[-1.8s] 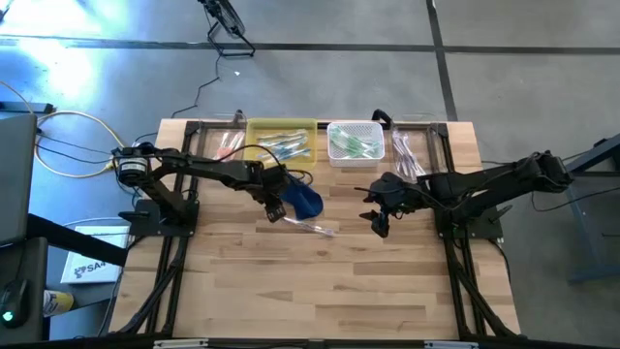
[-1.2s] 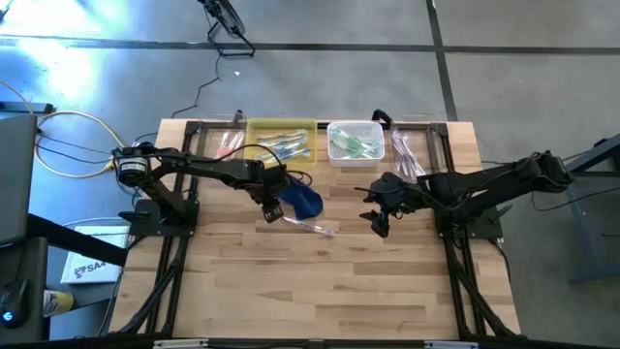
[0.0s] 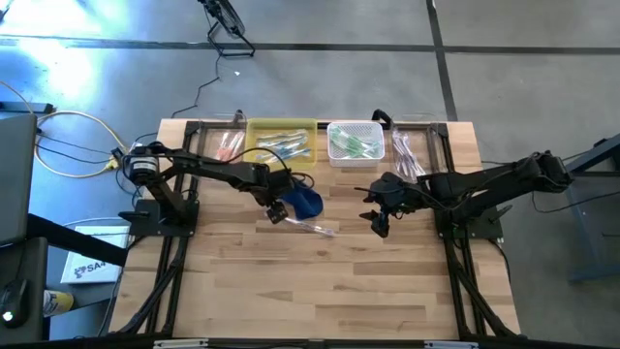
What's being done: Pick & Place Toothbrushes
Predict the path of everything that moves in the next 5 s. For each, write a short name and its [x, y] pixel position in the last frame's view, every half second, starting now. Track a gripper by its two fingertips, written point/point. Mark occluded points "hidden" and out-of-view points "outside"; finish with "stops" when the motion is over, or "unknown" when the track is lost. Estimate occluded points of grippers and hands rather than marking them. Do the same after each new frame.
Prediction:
blue cloth: [299, 197] [299, 197] [312, 206] [321, 210] [318, 204] [324, 221] stops
wrapped purple toothbrush: hidden hidden hidden [312, 210] [318, 206] [325, 192] [328, 183] [331, 184] stops
robot's left gripper: [271, 202]/[277, 213] [271, 206]/[273, 210] [276, 222]/[276, 222] [291, 218]/[291, 219] [299, 215]/[299, 215] [316, 206]/[316, 206] [322, 195]/[322, 195] [325, 202]/[325, 202] stops
robot's right gripper: [360, 215]/[364, 202] [360, 215]/[364, 202] [367, 233]/[368, 221] [366, 230]/[367, 217] [360, 226]/[361, 213] [347, 216]/[348, 204] [339, 185]/[340, 172] [339, 184]/[340, 171] [339, 186]/[339, 172] [339, 183]/[340, 169] [336, 179]/[338, 167]

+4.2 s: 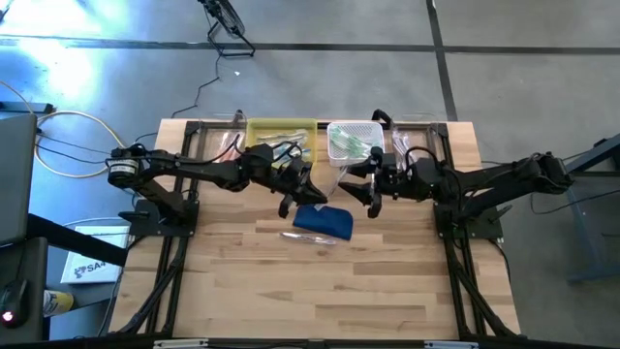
wrapped purple toothbrush: [334, 187] [334, 188] [333, 188] [334, 188] [335, 188] [345, 180] [368, 155] [393, 149] [405, 150] [405, 156] [404, 158]
robot's left gripper: [328, 201]/[328, 201] [329, 200]/[329, 200] [328, 201]/[328, 201] [328, 202]/[328, 202] [328, 202]/[328, 202] [330, 189]/[327, 196] [324, 160]/[321, 167] [321, 147]/[319, 154] stops
robot's right gripper: [339, 183]/[340, 169] [339, 182]/[340, 170] [327, 182]/[328, 171] [329, 176]/[329, 171] [329, 176]/[329, 175] [335, 175]/[335, 174] [355, 151]/[355, 151] [385, 129]/[385, 129] [411, 126]/[412, 126] [407, 137]/[408, 137] [405, 145]/[413, 145]

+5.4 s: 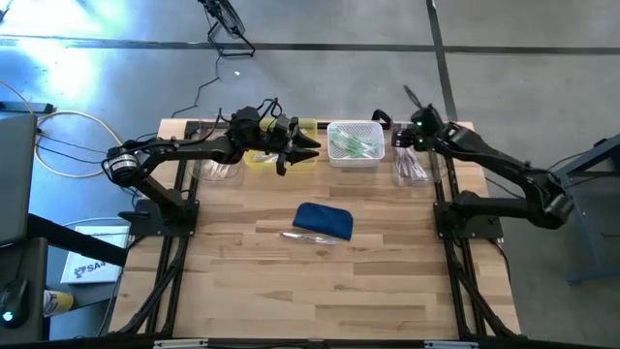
wrapped purple toothbrush: [308, 238] [308, 238] [308, 238] [308, 238] [308, 238] [308, 238] [308, 238] [308, 238] [308, 238] [313, 241] [324, 249]
robot's left gripper: [321, 147]/[319, 154] [321, 149]/[319, 157] [326, 172]/[322, 182] [321, 199]/[317, 208] [308, 212]/[303, 221] [312, 228]/[308, 235] [312, 234]/[308, 241] [308, 233]/[305, 241] [301, 231]/[299, 239] [301, 233]/[300, 238] [308, 249]/[308, 250]
robot's right gripper: [401, 138]/[412, 139] [379, 125]/[383, 123] [371, 146]/[372, 142] [369, 148]/[369, 145] [364, 152]/[365, 149] [363, 158]/[364, 155] [363, 159]/[364, 155] [363, 159]/[364, 156] [363, 159]/[364, 156] [363, 159]/[364, 156] [364, 165]/[364, 161]

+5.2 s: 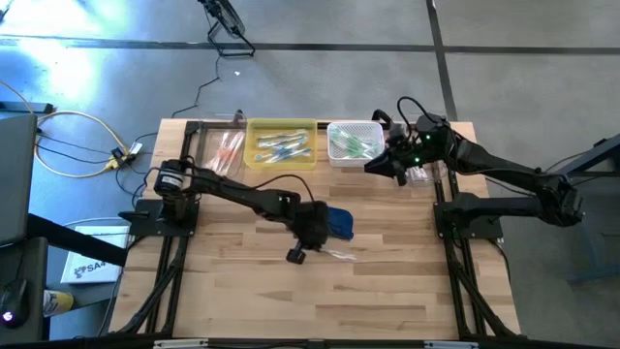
wrapped purple toothbrush: [328, 252] [361, 211] [379, 165] [382, 144] [383, 130] [383, 120] [383, 127] [389, 137] [389, 136] [393, 134] [407, 131]
robot's left gripper: [318, 250]/[318, 250] [348, 213]/[348, 214] [361, 165]/[361, 167] [368, 148]/[368, 149] [372, 129]/[371, 131] [371, 131]/[371, 132] [368, 137]/[368, 138] [373, 146]/[372, 147] [373, 145]/[373, 146] [373, 136]/[370, 147] [359, 113]/[354, 125]
robot's right gripper: [364, 168]/[364, 165] [382, 159]/[381, 156] [389, 156]/[388, 152] [394, 145]/[393, 140] [389, 143]/[389, 136] [385, 140]/[385, 133] [377, 140]/[379, 124] [374, 139]/[375, 130] [375, 135]/[375, 134] [374, 135]/[374, 135] [404, 119]/[405, 119]

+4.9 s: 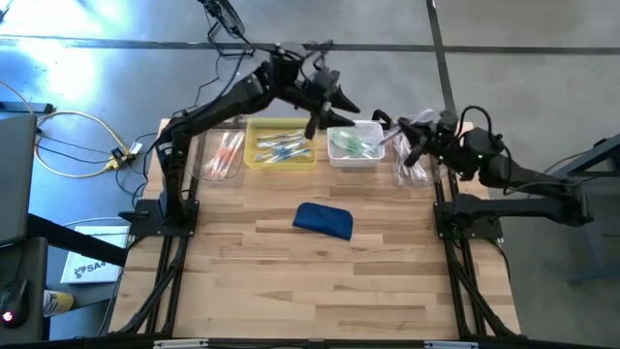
wrapped purple toothbrush: [406, 127] [414, 146] [410, 151] [407, 156] stops
robot's left gripper: [360, 114]/[356, 126] [359, 116]/[354, 128] [357, 120]/[352, 132] [355, 122]/[351, 133] [355, 122]/[351, 134] [356, 118]/[352, 130] [358, 118]/[355, 131] [349, 140]/[349, 140] [339, 150]/[339, 150] [344, 189]/[344, 189] [308, 170]/[308, 170]
robot's right gripper: [396, 121]/[397, 120] [419, 128]/[419, 128] [415, 136]/[416, 136] [407, 143]/[409, 143] [402, 143]/[412, 142] [398, 129]/[400, 128] [383, 135]/[383, 135] [376, 147]/[376, 147] [376, 155]/[376, 155] stops

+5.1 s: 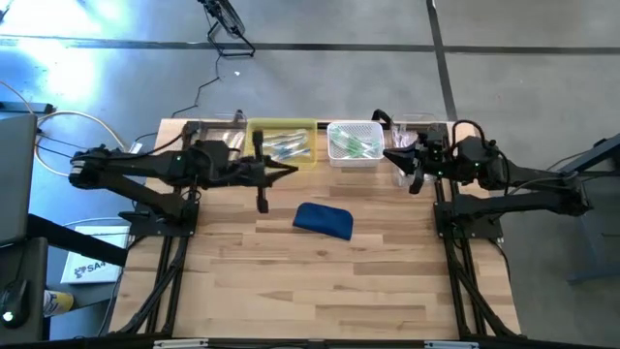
robot's left gripper: [300, 168]/[300, 168] [273, 160]/[273, 160] [251, 156]/[251, 156] [233, 153]/[233, 153] [224, 154]/[224, 154] [211, 153]/[211, 153] [203, 152]/[203, 152] [210, 158]/[210, 158] [233, 180]/[233, 180] [237, 190]/[237, 190] [238, 193]/[238, 193]
robot's right gripper: [382, 152]/[382, 152] [395, 152]/[395, 152] [410, 160]/[410, 160] [429, 150]/[429, 150] [438, 149]/[438, 149] [456, 145]/[456, 145] [467, 141]/[467, 141] [461, 144]/[461, 144] [426, 161]/[426, 161] [406, 182]/[406, 182] [396, 191]/[396, 191]

